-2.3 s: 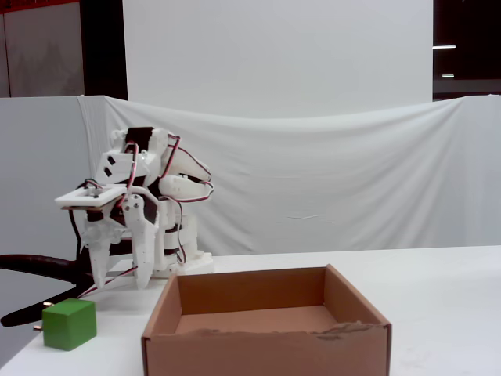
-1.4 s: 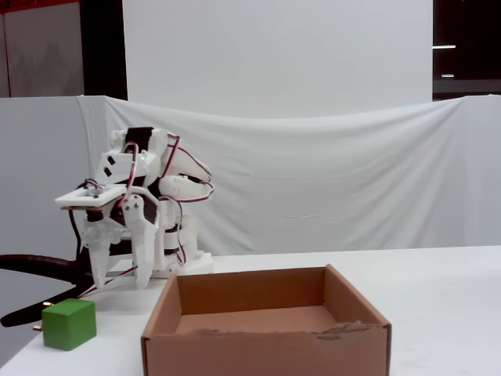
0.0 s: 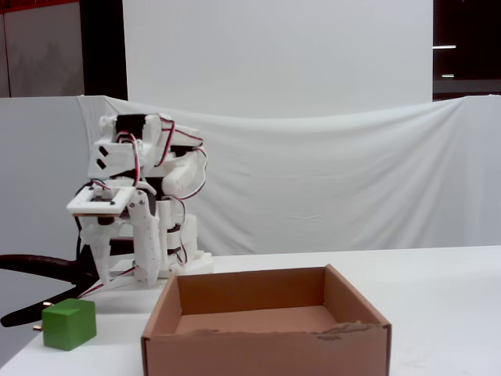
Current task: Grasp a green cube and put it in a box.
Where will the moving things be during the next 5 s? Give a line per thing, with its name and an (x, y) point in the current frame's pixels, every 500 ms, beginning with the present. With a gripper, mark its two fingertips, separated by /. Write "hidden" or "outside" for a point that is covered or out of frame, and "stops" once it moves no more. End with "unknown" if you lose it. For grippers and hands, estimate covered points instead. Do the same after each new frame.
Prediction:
gripper: (105, 303)/(124, 303) (87, 302)/(110, 302) (50, 306)/(75, 307) (17, 312)/(45, 312) (15, 310)/(37, 312) (24, 333)/(36, 337) (25, 338)/(39, 343) (36, 344)/(51, 351) (26, 360)/(42, 367) (26, 366)/(43, 374) (31, 367)/(48, 374)

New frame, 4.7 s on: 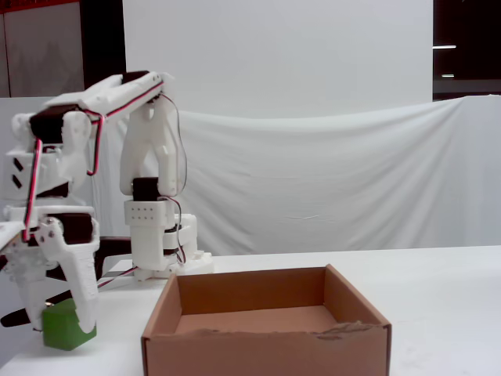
green cube: (70, 324) (70, 324) (71, 324) (73, 314) (90, 285) (130, 266) (178, 261) (208, 264) (212, 277) (216, 291) (218, 298)
gripper: (26, 366)/(43, 374) (37, 364)/(54, 371) (47, 358)/(56, 362) (47, 357)/(52, 360) (57, 323)/(65, 324) (117, 271)/(127, 270) (187, 272)/(197, 270) (192, 295)/(202, 294) (200, 313)/(211, 311) (209, 320)/(219, 318) (212, 336)/(222, 333)

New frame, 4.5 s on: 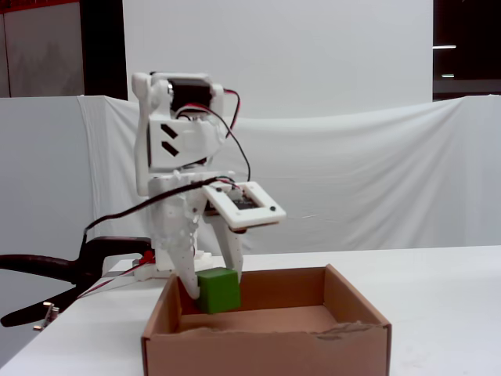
green cube: (216, 291) (218, 298) (220, 306) (220, 308) (220, 311) (219, 314) stops
gripper: (209, 320)/(219, 318) (212, 336)/(222, 333) (213, 341)/(223, 339) (213, 343)/(223, 341) (214, 345)/(225, 343) (209, 347)/(231, 342) (127, 279)/(150, 276) (108, 294)/(123, 295) (112, 306)/(124, 307) stops

